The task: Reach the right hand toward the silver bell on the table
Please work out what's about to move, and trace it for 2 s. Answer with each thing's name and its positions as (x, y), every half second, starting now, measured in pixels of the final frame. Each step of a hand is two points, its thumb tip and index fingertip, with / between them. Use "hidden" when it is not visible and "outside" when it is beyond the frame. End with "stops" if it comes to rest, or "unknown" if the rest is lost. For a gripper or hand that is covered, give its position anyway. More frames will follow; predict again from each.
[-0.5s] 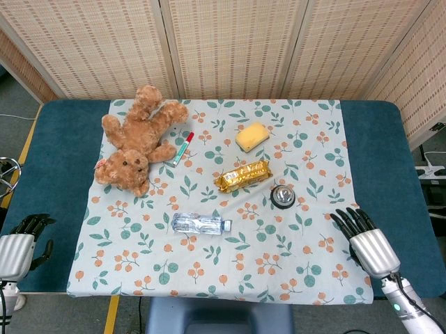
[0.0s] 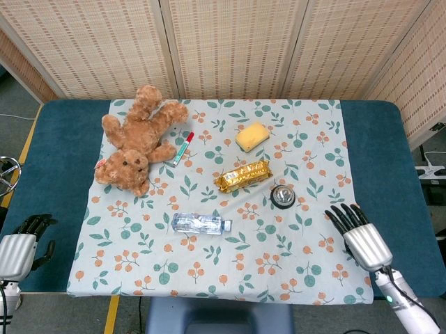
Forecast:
right hand: (345, 241)/(325, 212) (314, 213)/(295, 191) (295, 204)/(279, 182) (290, 207)/(272, 187) (301, 211)/(281, 189)

